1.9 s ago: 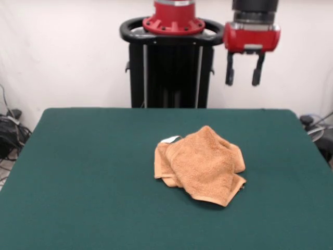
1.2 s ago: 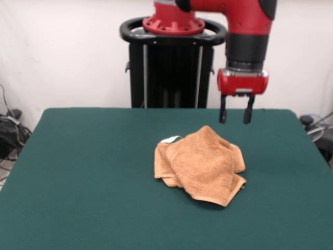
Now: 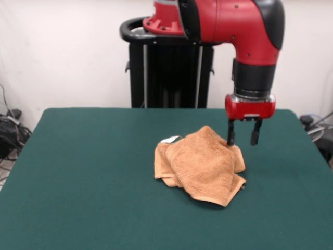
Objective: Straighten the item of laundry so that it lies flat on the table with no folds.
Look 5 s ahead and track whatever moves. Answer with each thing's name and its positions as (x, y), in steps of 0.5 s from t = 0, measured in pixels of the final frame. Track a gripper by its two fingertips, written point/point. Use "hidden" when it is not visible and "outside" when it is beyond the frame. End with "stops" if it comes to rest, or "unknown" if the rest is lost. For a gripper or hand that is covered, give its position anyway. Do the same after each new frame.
orange towel: (200, 166) (200, 166) (200, 166) (199, 166) (199, 167) (199, 167) (199, 167) (200, 167) (200, 167) (200, 166) (209, 161)
gripper: (253, 145)/(237, 145) (251, 157)/(235, 158) (248, 161)/(232, 162) (245, 162)/(229, 162) (248, 160)/(232, 161) (249, 161)/(234, 162) (248, 163)/(233, 164) (246, 167)/(234, 167) (239, 168)/(239, 168) (240, 166)/(240, 166) (248, 131)/(248, 131)

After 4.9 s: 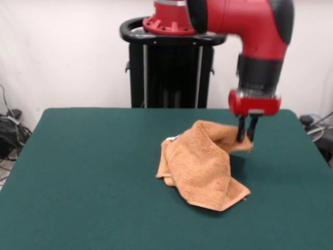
orange towel: (203, 165) (233, 149) (252, 108) (269, 70) (288, 58) (305, 63) (302, 80) (298, 98) (295, 89) (302, 65) (312, 58)
gripper: (247, 140)/(247, 140) (259, 79)/(259, 79) (283, 17)/(283, 17) outside outside outside outside (327, 41)/(327, 41) (327, 24)/(327, 24) outside outside

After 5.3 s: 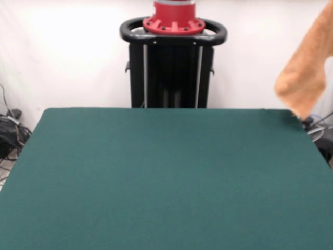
orange towel: (309, 65) (318, 102) (316, 104) (312, 105) (284, 113) (250, 125) (247, 135) (246, 142) (239, 154) (228, 165) (212, 183)
gripper: outside outside outside (332, 52)/(332, 52) (273, 76)/(273, 76) (242, 93)/(242, 93) (235, 112)/(235, 112) (230, 129)/(230, 129) (214, 141)/(214, 141) (207, 152)/(207, 152) (217, 159)/(197, 163)

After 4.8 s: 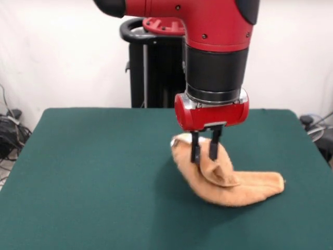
orange towel: (220, 174) (197, 201) stops
gripper: (210, 160)/(206, 160) (217, 159)/(194, 163) (217, 153)/(194, 157) (236, 134)/(215, 138) (250, 138)/(230, 142) (252, 145)/(232, 150) (270, 157)/(251, 162) (263, 173)/(245, 178) (240, 177)/(222, 182) (230, 182)/(211, 186) (231, 189)/(214, 194)

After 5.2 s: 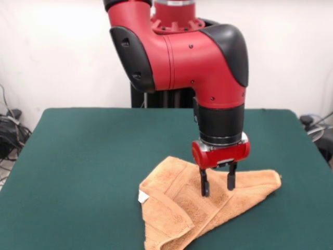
gripper: (231, 189)/(214, 194) (230, 187)/(213, 192) (230, 186)/(214, 191) (231, 190)/(216, 194) (228, 190)/(213, 194) (220, 192)/(220, 192) (221, 188)/(221, 188) (220, 154)/(220, 154) (216, 116)/(216, 116) (225, 115)/(207, 116) (224, 124)/(207, 126)

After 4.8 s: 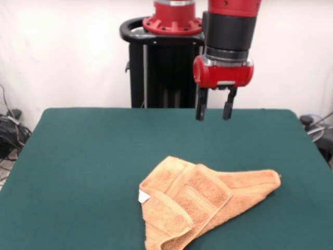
gripper: (224, 118)/(207, 120) (227, 131)/(211, 133) (239, 149)/(223, 152) (255, 160)/(240, 164) (263, 165)/(248, 168) (256, 167)/(239, 170) (255, 169)/(237, 171) (254, 169)/(236, 171) (233, 178)/(215, 179) (228, 182)/(211, 184) (235, 182)/(218, 184)

